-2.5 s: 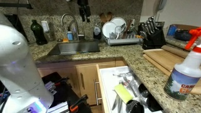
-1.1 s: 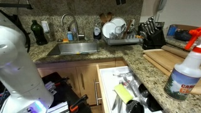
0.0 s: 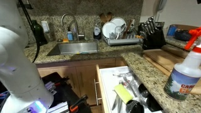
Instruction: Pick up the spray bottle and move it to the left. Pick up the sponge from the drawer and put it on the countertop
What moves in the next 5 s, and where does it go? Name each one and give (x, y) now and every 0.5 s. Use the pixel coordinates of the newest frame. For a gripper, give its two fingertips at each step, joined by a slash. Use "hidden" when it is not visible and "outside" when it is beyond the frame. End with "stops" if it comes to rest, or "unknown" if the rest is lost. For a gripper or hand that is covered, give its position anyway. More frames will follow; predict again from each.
spray bottle with red trigger: (186, 71) (186, 71) (186, 71) (186, 71) (186, 71) (186, 71) (187, 71) (189, 72) (186, 61) (174, 32) (155, 27)
gripper: outside outside outside outside outside/(199, 37) outside/(192, 39) outside/(196, 43) outside/(199, 43) (197, 38)/(191, 38) outside outside

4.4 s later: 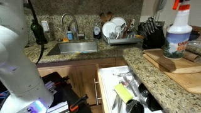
spray bottle with red trigger: (178, 33) (159, 28) (148, 27) (135, 35) (132, 39) (132, 40) (133, 40) (134, 41) stops
gripper: (186, 0)/(181, 2) outside (141, 2)/(138, 4) (135, 17)/(132, 18) (134, 22)/(131, 22) (134, 25)/(131, 25) (136, 26)/(133, 27) (140, 24)/(133, 25) (148, 0)/(135, 6) outside outside/(172, 14)

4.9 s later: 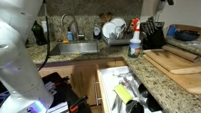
gripper: outside/(172, 4) (174, 23)/(157, 36) (169, 28)/(154, 39) (161, 61)/(155, 63) (159, 68)/(158, 70) (148, 70)/(149, 72) (143, 79)/(147, 78) (140, 88)/(143, 85) (130, 86)/(134, 79) (125, 84)/(130, 77) (119, 83)/(125, 78)

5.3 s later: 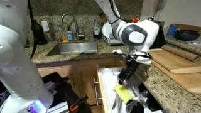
yellow sponge: (123, 93) (123, 93) (123, 93) (123, 94) (123, 94) (123, 94) (123, 94) (125, 94) (132, 90) (142, 79) (154, 70)
wooden cutlery drawer: (125, 91) (125, 91) (125, 91) (125, 91) (125, 91) (125, 91) (125, 91) (127, 91) (129, 90) stops
gripper: (120, 84)/(127, 80) (123, 86)/(129, 81) (120, 88)/(127, 83) (119, 90)/(125, 85) (118, 91)/(124, 86) (118, 92)/(123, 88) (120, 92)/(122, 90) (123, 90)/(124, 90) (130, 86)/(131, 85) (145, 74)/(145, 73) (149, 65)/(150, 64)

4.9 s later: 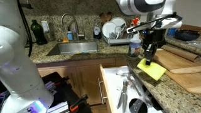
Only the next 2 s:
yellow sponge: (151, 69) (167, 74) (170, 77) (166, 76) (166, 75)
gripper: (148, 65)/(149, 64) (164, 70)/(165, 69) (165, 74)/(166, 73) (160, 74)/(161, 73) (162, 72)/(167, 67)

